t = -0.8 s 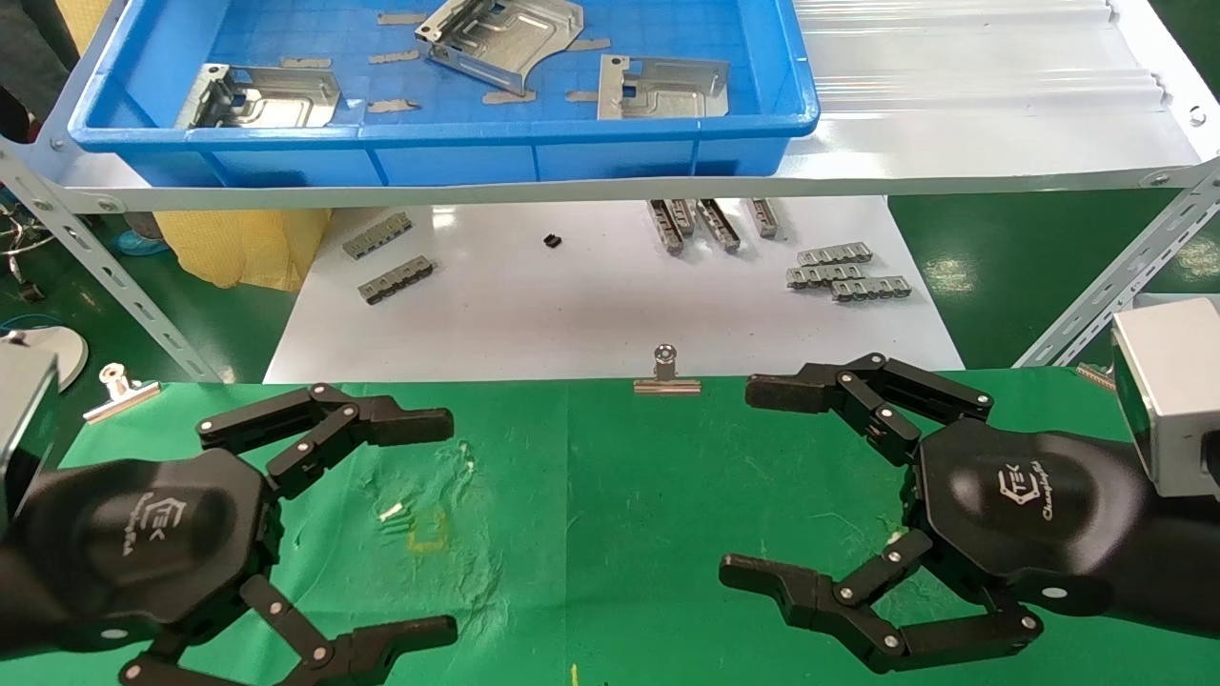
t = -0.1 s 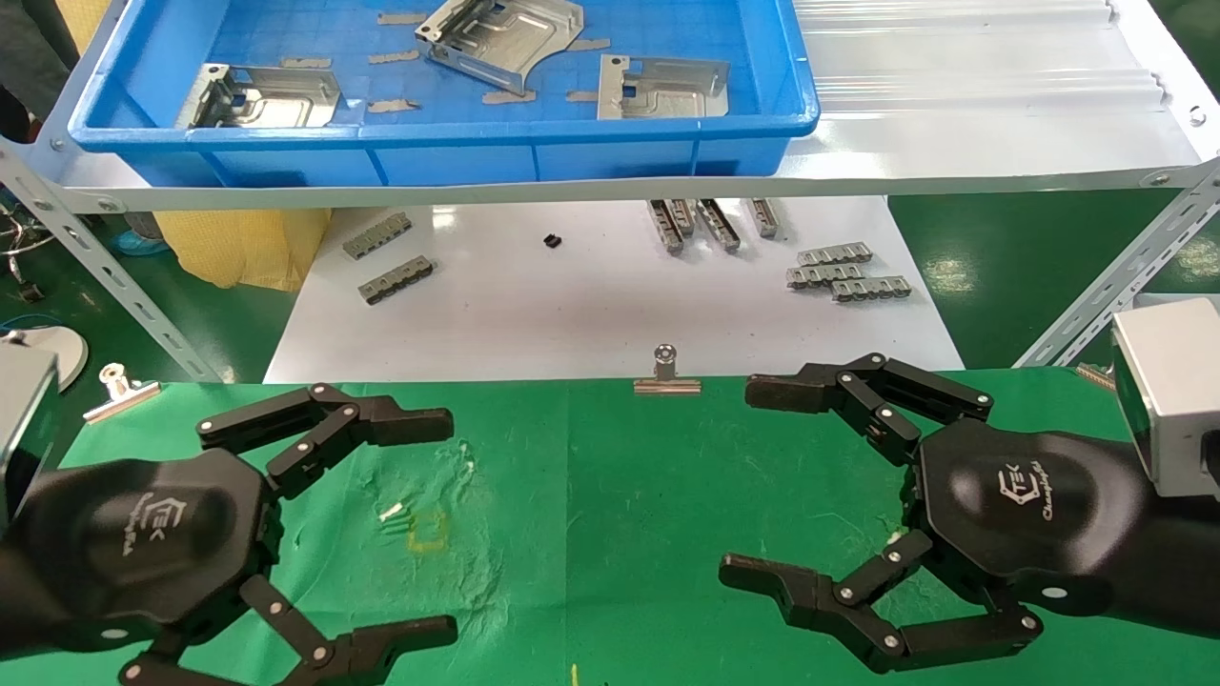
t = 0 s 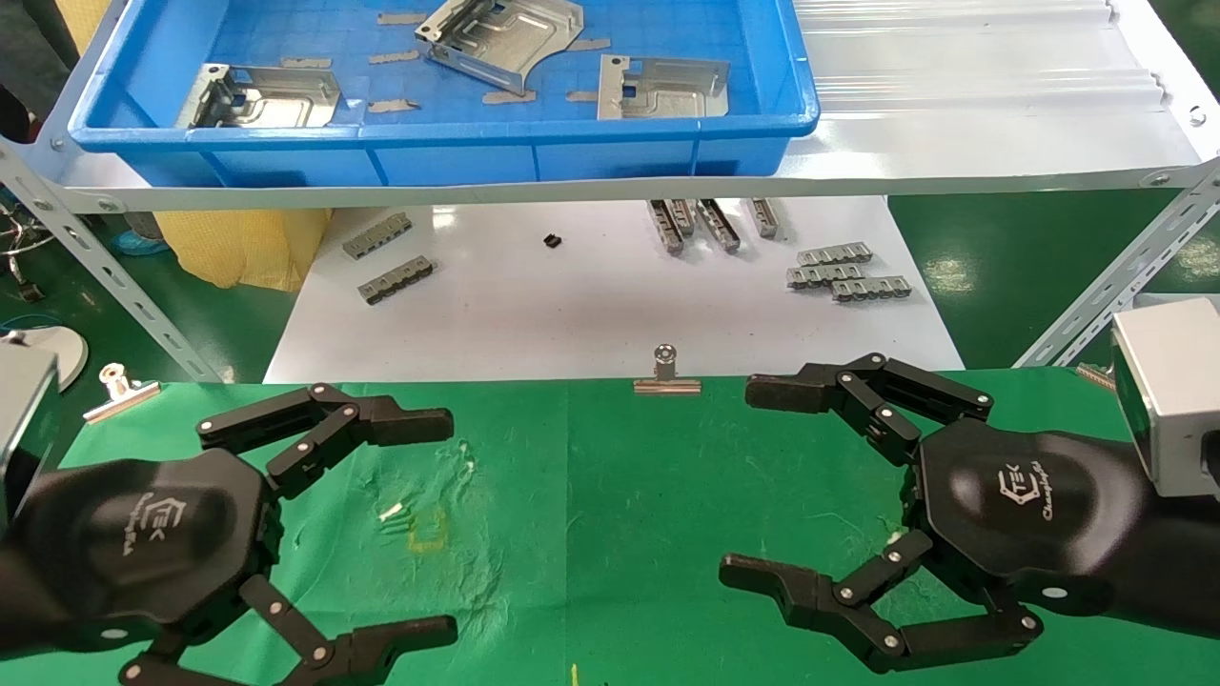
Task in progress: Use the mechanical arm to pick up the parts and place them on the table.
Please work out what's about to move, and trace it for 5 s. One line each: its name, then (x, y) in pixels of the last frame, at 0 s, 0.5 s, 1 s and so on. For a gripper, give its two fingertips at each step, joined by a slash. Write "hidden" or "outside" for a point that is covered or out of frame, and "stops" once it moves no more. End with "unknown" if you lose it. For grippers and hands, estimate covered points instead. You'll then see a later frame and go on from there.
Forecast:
robot's left gripper: (451, 602)/(446, 434) (451, 602)/(446, 434) (451, 602)/(446, 434) (451, 602)/(446, 434) (451, 602)/(446, 434) (451, 602)/(446, 434) (469, 535)/(458, 375) (505, 60)/outside (518, 3)/outside (518, 13)/outside (500, 14)/outside
robot's right gripper: (733, 567)/(746, 387) (733, 567)/(746, 387) (732, 565)/(745, 388) (722, 548)/(734, 398) (707, 508)/(715, 425) (703, 475)/(705, 453) (703, 468)/(704, 459) (703, 468)/(704, 459) (703, 469)/(704, 459) (703, 487)/(708, 442) (713, 527)/(723, 411)

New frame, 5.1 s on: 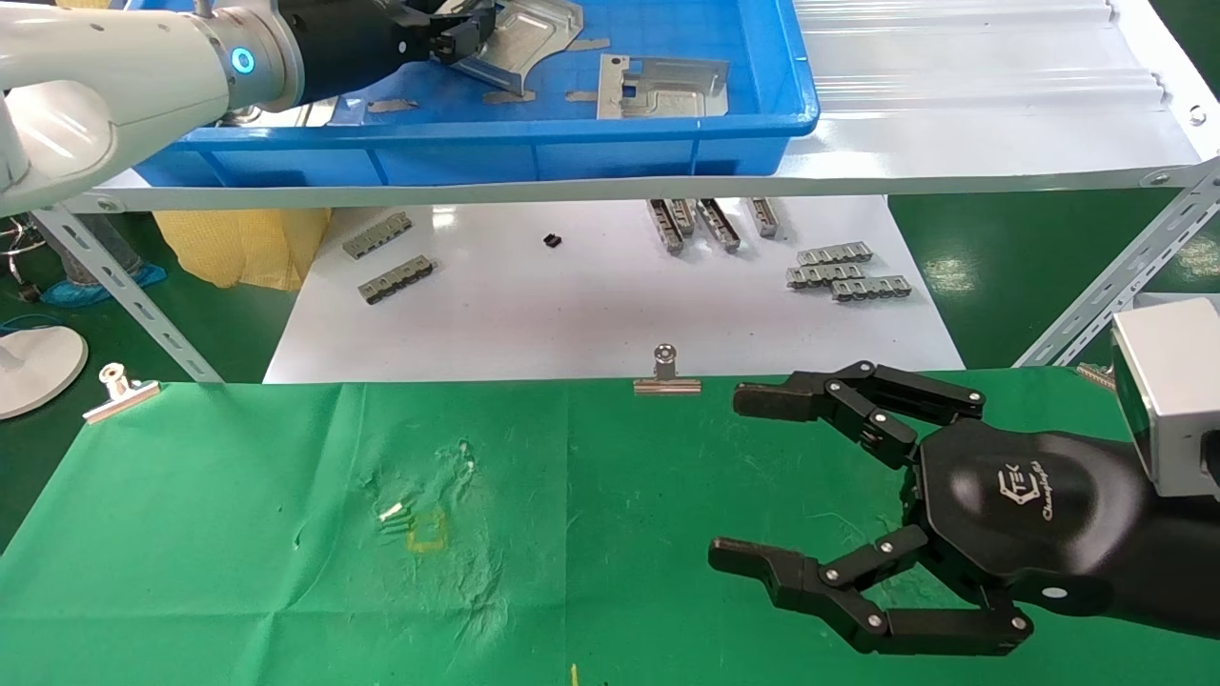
stamped metal bracket: (501, 38) (503, 15) (501, 6) (488, 68) (438, 388) (430, 535) (426, 537) (423, 526) stops
robot's left gripper: (496, 12)/outside outside outside outside (451, 313)/(449, 297) (452, 478)/(454, 464) (448, 479)/(451, 461) (464, 458)/(459, 417) (461, 459)/(446, 389) (467, 453)/(446, 367) (466, 452)/(443, 356)
robot's right gripper: (717, 537)/(728, 404) (730, 562)/(743, 390) stops

